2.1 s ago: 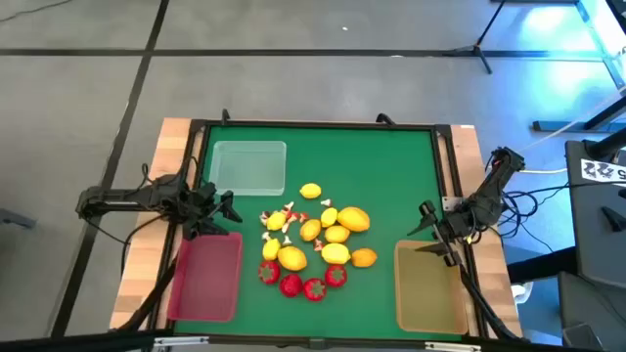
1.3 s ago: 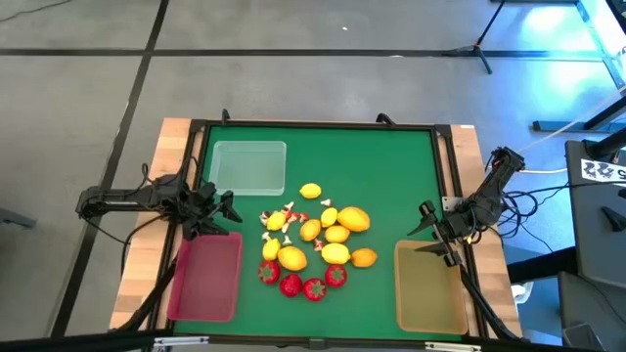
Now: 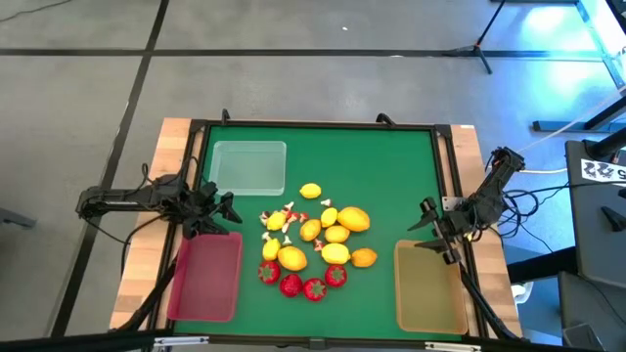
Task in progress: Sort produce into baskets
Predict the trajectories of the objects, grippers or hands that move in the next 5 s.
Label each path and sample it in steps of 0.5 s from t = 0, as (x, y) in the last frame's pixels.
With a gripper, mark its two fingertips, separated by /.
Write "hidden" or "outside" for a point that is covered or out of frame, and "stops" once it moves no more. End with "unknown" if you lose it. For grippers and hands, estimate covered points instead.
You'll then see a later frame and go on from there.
robot's left gripper: (241, 223)/(229, 233) (248, 205)/(241, 215) (248, 183)/(246, 193) (237, 169)/(233, 181) (245, 170)/(239, 183) (268, 179)/(267, 194) (271, 188)/(272, 203) stops
robot's right gripper: (414, 246)/(408, 232) (418, 236)/(412, 222) (410, 215)/(408, 202) (421, 185)/(424, 172) (411, 202)/(416, 180) (387, 208)/(392, 188) (373, 206)/(375, 186) (361, 211)/(363, 190) (358, 213)/(360, 191) (356, 227)/(357, 206) (354, 225)/(354, 204)

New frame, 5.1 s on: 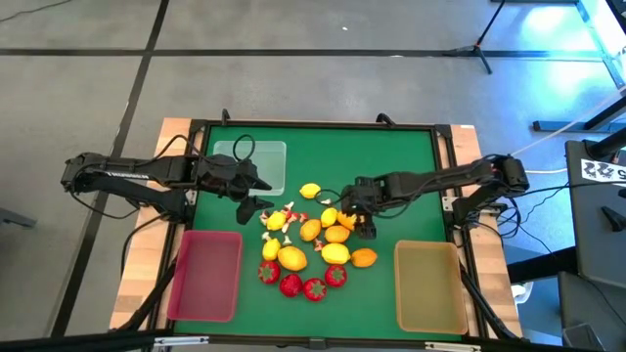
large yellow-orange mango: (353, 219) (353, 219) (353, 219) (353, 219) (352, 219) (349, 218) (348, 218) (347, 217) (352, 216) (371, 225) (389, 235)
robot's right gripper: (353, 224)/(353, 202) (349, 214)/(350, 192) (355, 219)/(356, 194) (352, 216)/(357, 194) (352, 227)/(356, 206) (352, 229)/(355, 208) (347, 229)/(350, 209) (348, 226)/(350, 211) (353, 223)/(355, 206) (365, 226)/(367, 210) (391, 243)/(393, 226)

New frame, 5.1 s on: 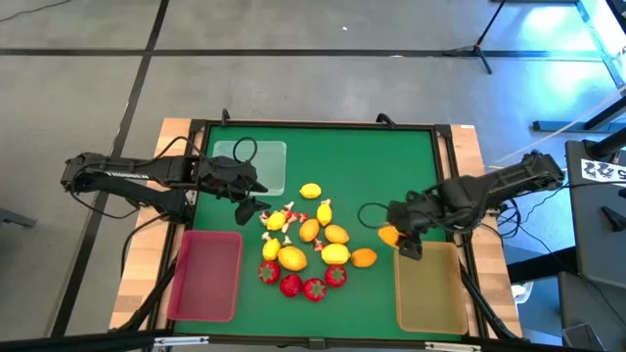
large yellow-orange mango: (393, 237) (415, 243) (418, 255) (415, 260) stops
robot's right gripper: (398, 244)/(402, 226) (418, 256)/(427, 240) (419, 267)/(428, 253) (413, 272)/(423, 258) (413, 272)/(423, 258) (411, 273)/(423, 255) (410, 280)/(421, 260) (391, 253)/(399, 228) (364, 250)/(364, 224) (360, 268)/(359, 243) (366, 267)/(365, 243)

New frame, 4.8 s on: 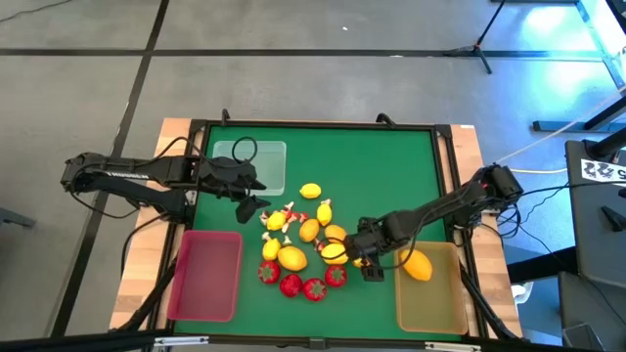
small orange mango: (364, 257) (364, 257) hidden hidden hidden hidden hidden hidden hidden hidden (440, 272)
robot's right gripper: (362, 270)/(361, 245) (362, 268)/(361, 244) (359, 267)/(359, 245) (358, 261)/(358, 248) (361, 259)/(362, 246) (371, 253)/(372, 239) (408, 257)/(412, 243) (432, 263)/(440, 251) (438, 278)/(447, 267) (439, 279)/(450, 265) (434, 276)/(445, 261)

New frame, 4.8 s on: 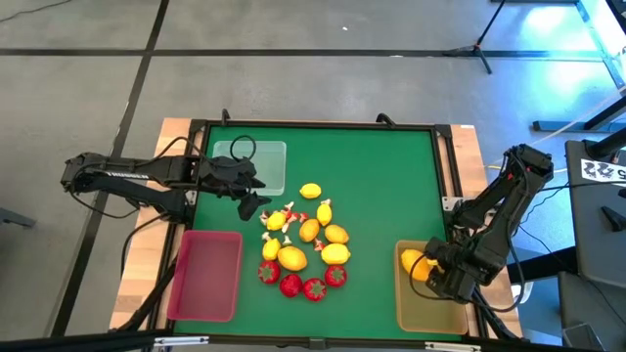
robot's right gripper: (433, 275)/(443, 260) (435, 277)/(445, 261) (440, 276)/(450, 256) (424, 288)/(434, 267) (363, 229)/(373, 205) (338, 231)/(341, 209) (329, 247)/(331, 226) (334, 243)/(337, 224) (335, 238)/(337, 226) (340, 234)/(342, 221) (363, 241)/(365, 227)

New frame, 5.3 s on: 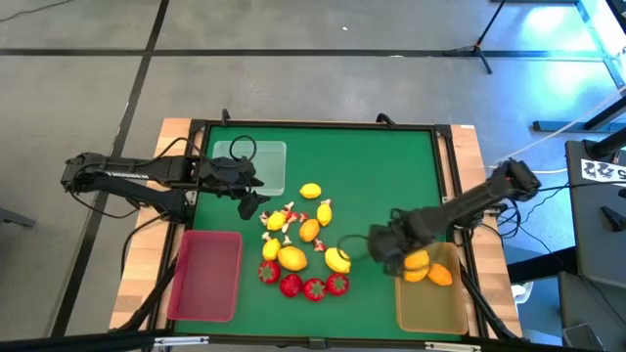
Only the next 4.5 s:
small yellow-orange mango: hidden hidden (435, 283) (429, 288) (418, 307) (413, 317) stops
robot's right gripper: (390, 256)/(392, 241) (428, 279)/(435, 266) (427, 291)/(436, 280) (426, 298)/(435, 284) (422, 304)/(433, 285) (367, 258)/(375, 237) (328, 212)/(340, 197) (340, 221)/(338, 200) (328, 227)/(318, 207) (328, 220)/(317, 202)

